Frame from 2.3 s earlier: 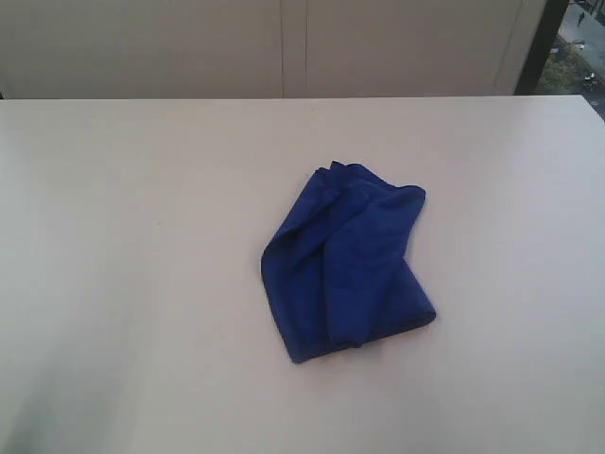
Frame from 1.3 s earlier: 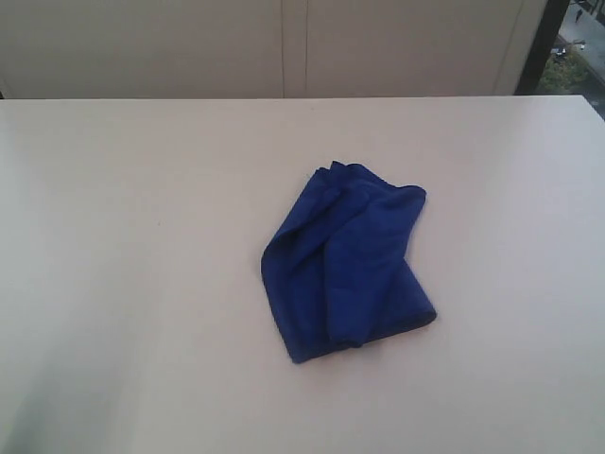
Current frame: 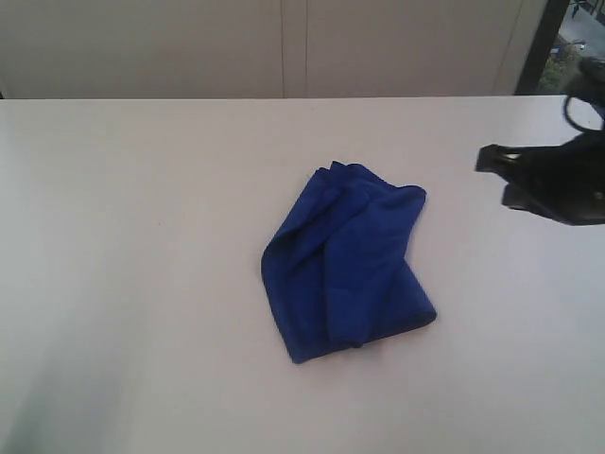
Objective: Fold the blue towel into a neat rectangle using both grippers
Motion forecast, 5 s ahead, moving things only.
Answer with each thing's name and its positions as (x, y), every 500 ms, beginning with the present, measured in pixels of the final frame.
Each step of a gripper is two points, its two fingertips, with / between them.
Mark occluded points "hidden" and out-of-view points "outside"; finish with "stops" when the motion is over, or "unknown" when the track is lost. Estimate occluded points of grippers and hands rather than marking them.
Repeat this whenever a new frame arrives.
robot's left gripper: outside outside outside outside outside outside outside outside outside outside (258, 173)/(260, 174)
robot's right gripper: (505, 201)/(505, 201) (386, 191)/(393, 193) (357, 196)/(374, 204) (356, 194)/(357, 194) (370, 175)/(371, 175) (371, 181)/(372, 181) (371, 183)/(372, 183) (371, 180)/(372, 180) (371, 180)/(372, 180) (371, 184)/(372, 184) (386, 180)/(387, 180)

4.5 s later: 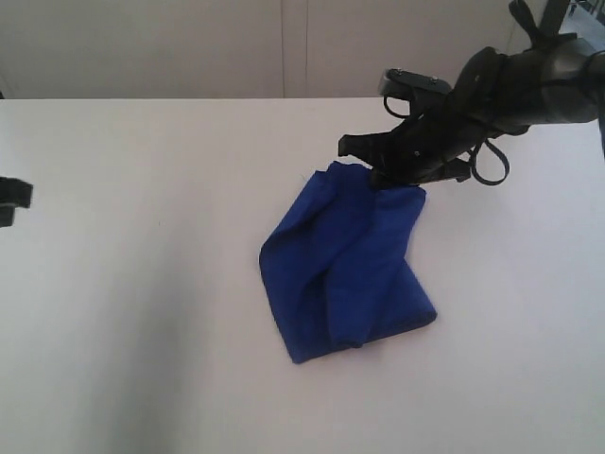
blue towel: (343, 263) (344, 262) (344, 262) (344, 261) (341, 255) (328, 241) (309, 253) (302, 304) (299, 328) (295, 292) (295, 265)
robot's left gripper: outside (258, 173)/(260, 174) (315, 181)/(339, 187) (322, 193)/(339, 197) (325, 175)/(328, 176) (245, 145)/(247, 146) (153, 142)/(156, 144) outside (38, 150)/(44, 152) (86, 169)/(91, 170) (65, 166)/(69, 167)
robot's right gripper: (371, 184)/(372, 184) (386, 180)/(387, 180) (386, 180)/(387, 180) (386, 180)/(387, 180) (386, 179)/(387, 180) (419, 148)/(421, 149) (485, 110)/(487, 110) outside (560, 106)/(562, 106) (507, 162)/(509, 162) (513, 157)/(514, 157)

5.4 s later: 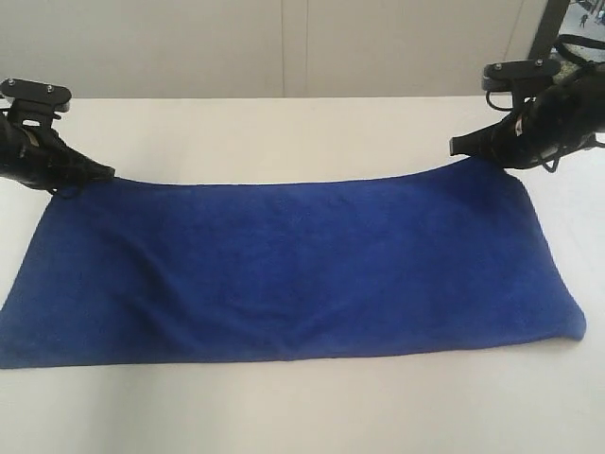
robot's left gripper: (76, 172)/(80, 173) (59, 169)/(98, 175) (27, 178)/(52, 182) (29, 246)/(33, 246) (40, 271)/(43, 271) (40, 274)/(44, 274) (52, 286)/(55, 287) (45, 337)/(48, 338) (42, 340)/(45, 341) (31, 348)/(34, 349) (23, 259)/(27, 259)
robot's right gripper: (498, 159)/(499, 159) (480, 159)/(518, 157) (527, 175)/(538, 175) (538, 257)/(538, 257) (543, 331)/(544, 331) (560, 345)/(560, 345) (540, 275)/(541, 275) (539, 272)/(539, 272) (539, 271)/(539, 271) (539, 271)/(539, 271) (540, 213)/(540, 213)

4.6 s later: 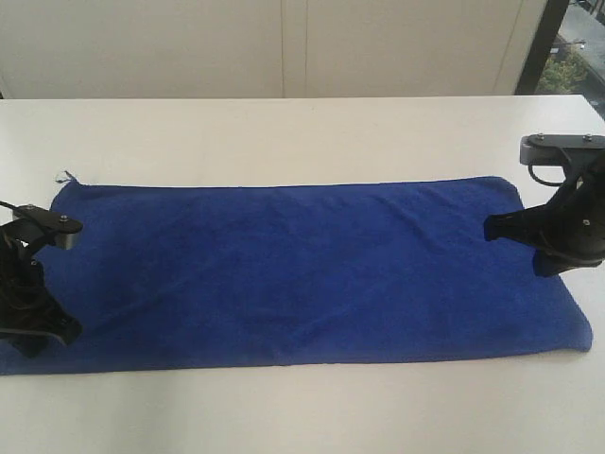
blue towel: (290, 275) (290, 275) (290, 275) (290, 275) (290, 275) (306, 270) (322, 265) (338, 260) (298, 269) (257, 278) (254, 279)
robot's left gripper: (31, 348)/(34, 349) outside outside outside stops
robot's right gripper: (539, 271)/(539, 271) (539, 218)/(539, 218) (513, 241)/(546, 243) (514, 250)/(548, 250) (524, 257)/(537, 258) (575, 253)/(576, 253) outside (523, 118)/(525, 117) (266, 108)/(268, 107) (141, 253)/(143, 252) (142, 188)/(174, 177)

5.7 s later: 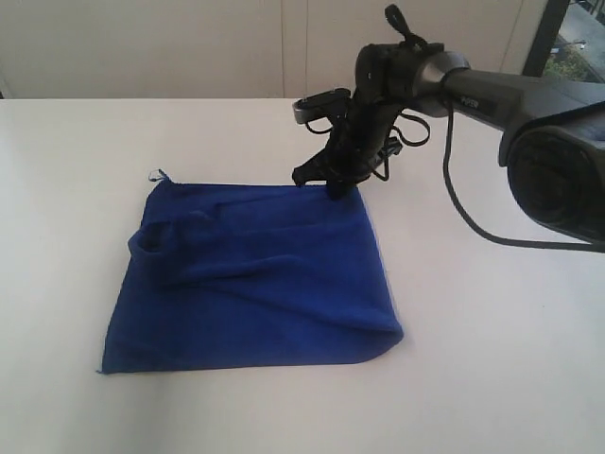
blue towel: (254, 279) (298, 262) (331, 294) (351, 311) (351, 311) (358, 306) (385, 284) (390, 280) (390, 280) (369, 274) (338, 270)
robot's right gripper: (331, 195)/(331, 195) (400, 208)/(400, 207) (467, 295)/(468, 295) (448, 220)/(449, 220) (377, 183)/(377, 183) (400, 189)/(400, 189) (455, 186)/(455, 186) (405, 130)/(405, 130) (288, 221)/(288, 221) (272, 241)/(272, 241) (228, 236)/(228, 236)

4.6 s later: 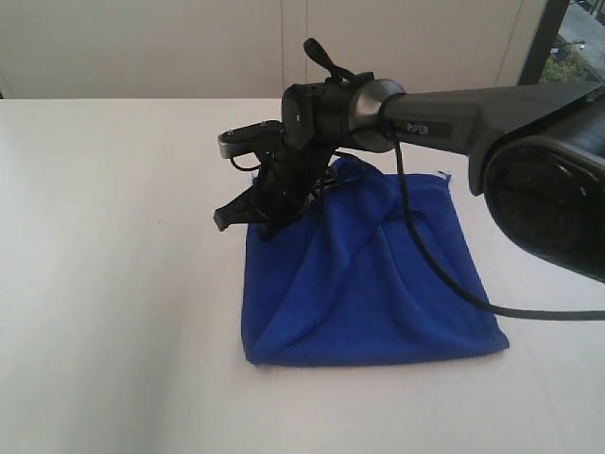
blue towel: (364, 272) (332, 270) stops
robot's right gripper: (261, 239)/(261, 239) (227, 223)/(227, 223) (346, 177)/(346, 177) (351, 181)/(375, 188) (345, 192)/(351, 194) (321, 182)/(323, 183) (285, 210)/(299, 210) (297, 171)/(318, 172) (281, 191)/(316, 193) (282, 195)/(322, 188) (305, 193)/(344, 184)

